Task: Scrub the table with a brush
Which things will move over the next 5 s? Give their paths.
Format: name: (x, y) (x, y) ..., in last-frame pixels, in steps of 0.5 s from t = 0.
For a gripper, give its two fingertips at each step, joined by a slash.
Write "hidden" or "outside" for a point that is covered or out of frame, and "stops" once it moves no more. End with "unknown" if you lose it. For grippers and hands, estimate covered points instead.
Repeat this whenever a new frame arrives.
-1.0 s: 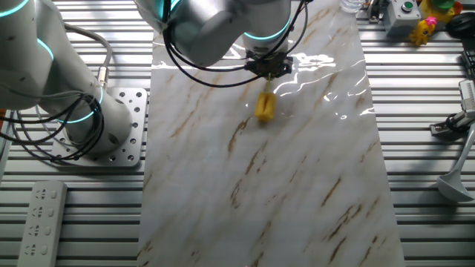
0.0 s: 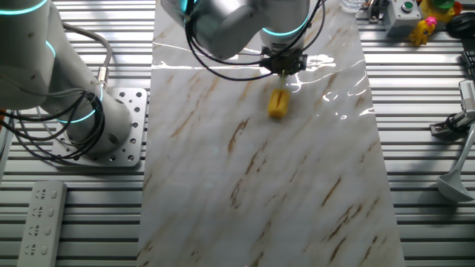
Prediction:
yellow sponge brush: (280, 98) (280, 94) (276, 88) (275, 87) (275, 87) (275, 89) (275, 90) stops
gripper: (284, 75)/(285, 75) (281, 69)/(282, 69) (280, 65)/(281, 66) (281, 67)/(282, 67) (280, 66)/(281, 66) (277, 66)/(284, 66) (283, 76)/(294, 77) (284, 97)/(291, 97) (288, 99)/(288, 99) (282, 97)/(282, 97) (282, 123)/(282, 123)

